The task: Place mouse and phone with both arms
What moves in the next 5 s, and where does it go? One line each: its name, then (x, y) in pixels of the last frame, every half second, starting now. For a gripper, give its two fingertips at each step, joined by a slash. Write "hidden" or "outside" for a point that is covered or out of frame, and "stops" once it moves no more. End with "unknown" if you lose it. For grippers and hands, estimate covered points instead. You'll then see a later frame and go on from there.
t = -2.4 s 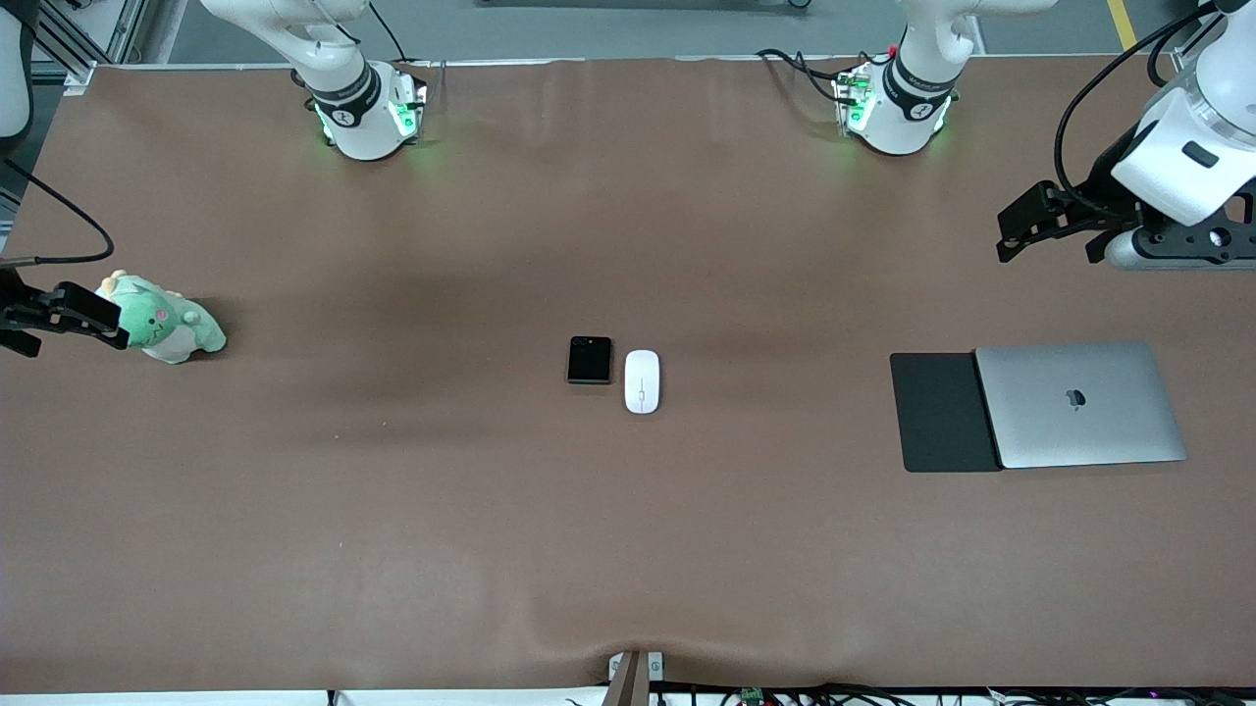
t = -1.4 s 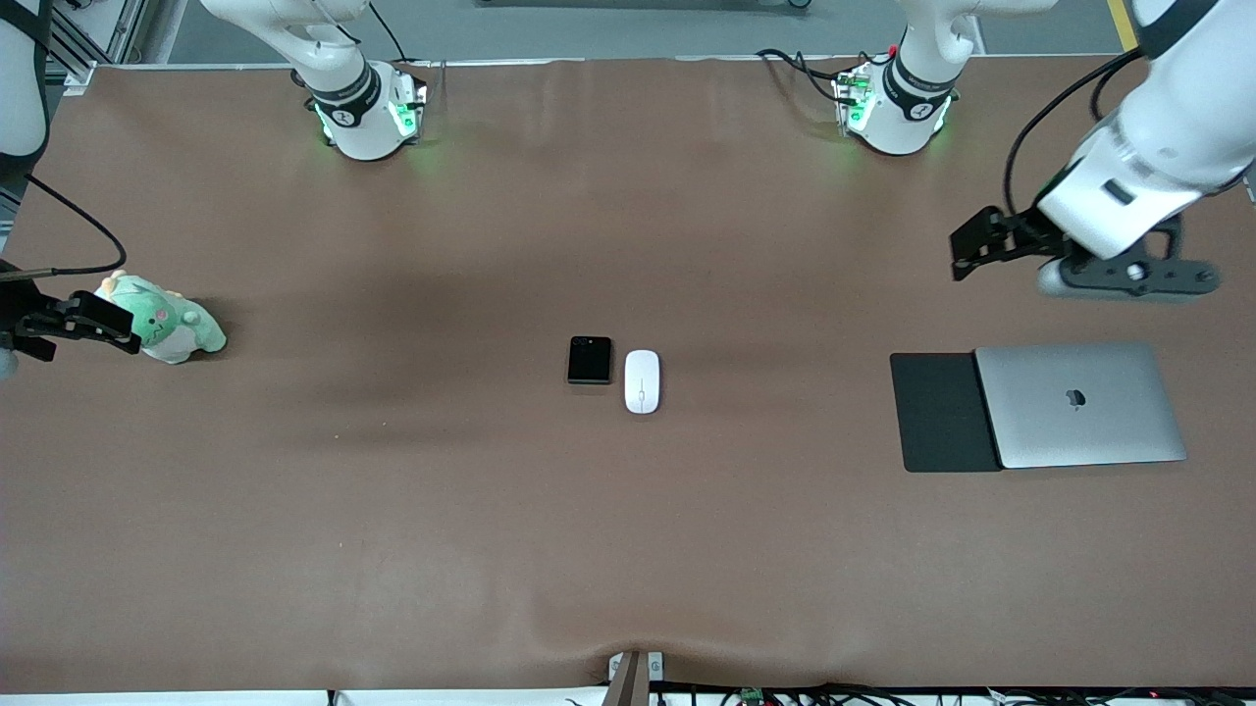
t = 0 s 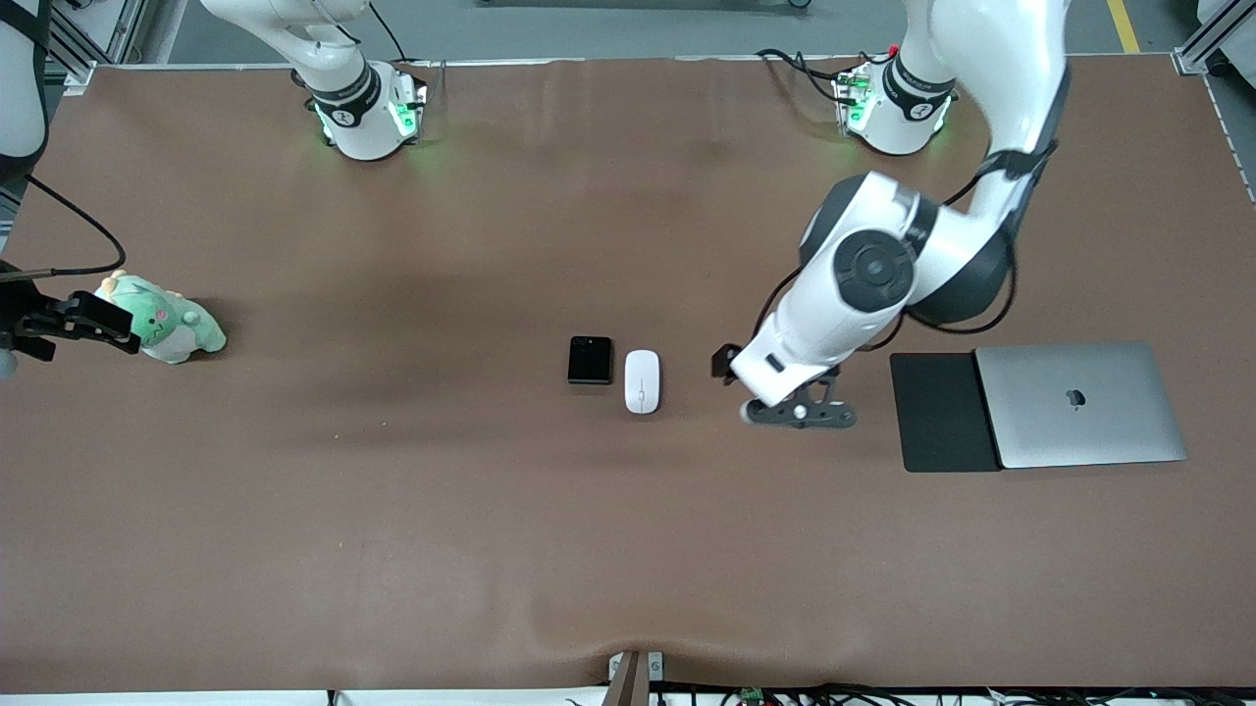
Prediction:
robot's left gripper: (726, 380)/(788, 384) (671, 409)/(727, 410) (653, 415)/(706, 416) (624, 403)/(676, 403) (609, 387)/(659, 388) (619, 384)/(668, 384) (631, 384)/(663, 382) (666, 381)/(700, 378) (753, 386)/(789, 383) (850, 398)/(886, 398) (917, 415)/(953, 418)
robot's right gripper: (55, 353)/(133, 346) (50, 352)/(128, 346) (50, 352)/(128, 346) (50, 352)/(128, 346) (50, 352)/(128, 346) (50, 352)/(128, 346) (50, 352)/(128, 346) (125, 358)/(202, 342) (370, 353)/(436, 332) (512, 365)/(570, 353) (555, 369)/(606, 359)

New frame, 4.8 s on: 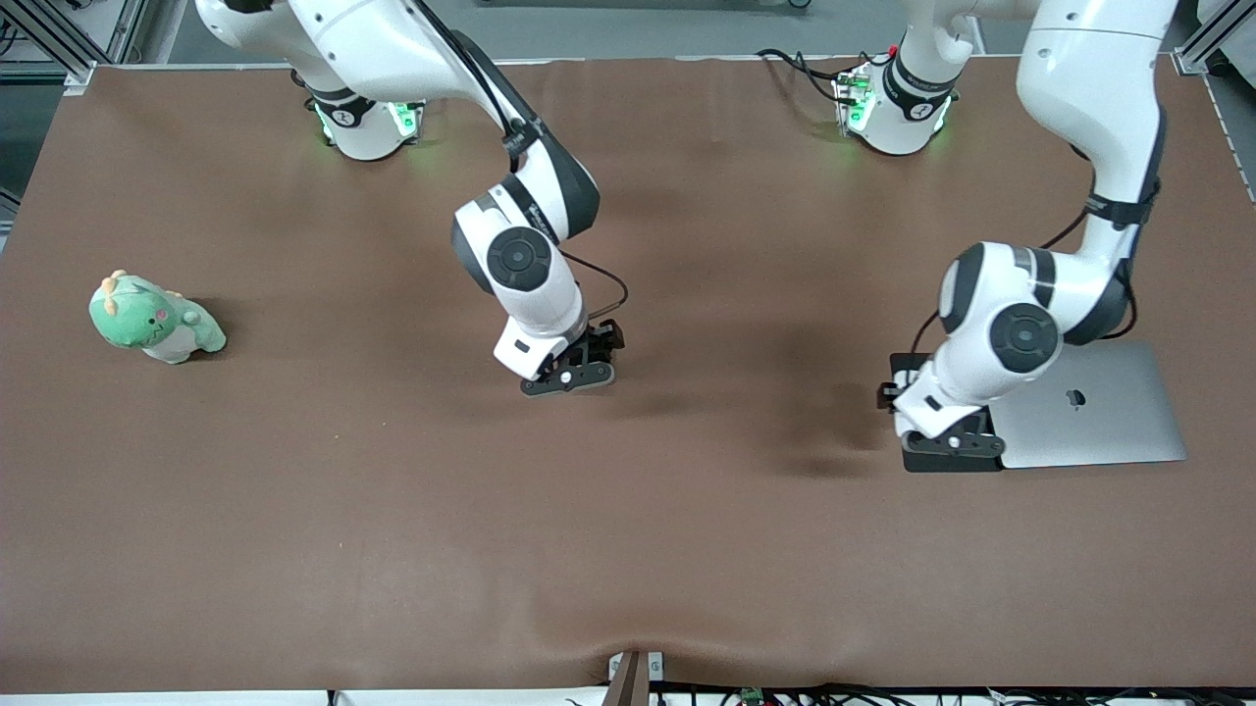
small black phone: (589, 359) (589, 359) (589, 359) (589, 359) hidden hidden (256, 377) (216, 364) (242, 356) (257, 352) (273, 347)
robot's left gripper: (891, 408)/(928, 410) (924, 425)/(959, 427) (914, 429)/(948, 431) (904, 434)/(957, 439) (934, 450)/(994, 455) (957, 415)/(1026, 422) (976, 331)/(1054, 338) (971, 282)/(1054, 291) (956, 272)/(1036, 279) (957, 268)/(1037, 273) (987, 274)/(1067, 276)
robot's right gripper: (553, 364)/(606, 353) (562, 363)/(612, 357) (568, 360)/(616, 356) (570, 360)/(616, 359) (553, 362)/(595, 365) (409, 365)/(458, 369) (227, 374)/(277, 375) (199, 360)/(245, 362) (224, 356)/(266, 357) (240, 346)/(280, 348) (251, 342)/(292, 344)

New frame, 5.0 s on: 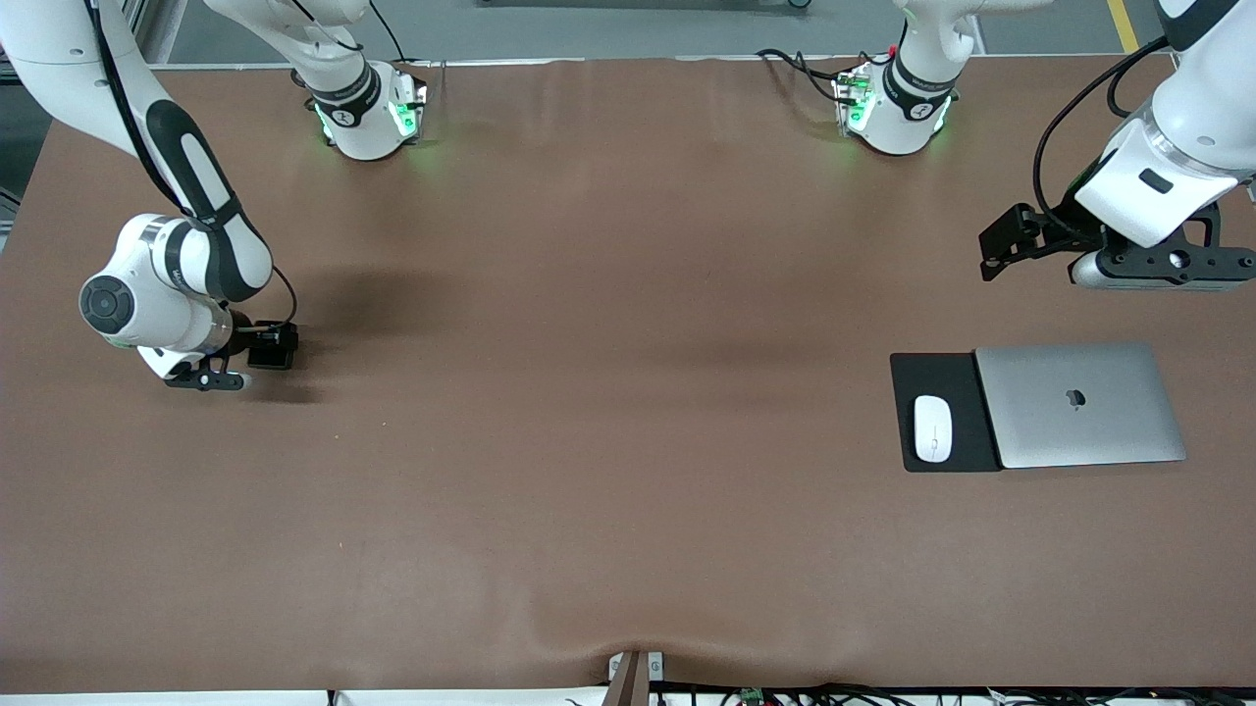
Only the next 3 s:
robot's left gripper: (987, 274)/(1067, 276) (985, 270)/(1066, 273) (988, 260)/(1071, 263) (994, 248)/(1078, 252) stops
robot's right gripper: (251, 342)/(292, 344) (237, 346)/(286, 348) (162, 364)/(225, 361) (104, 345)/(180, 341) (66, 311)/(148, 308) (83, 321)/(161, 313) (81, 321)/(160, 312)

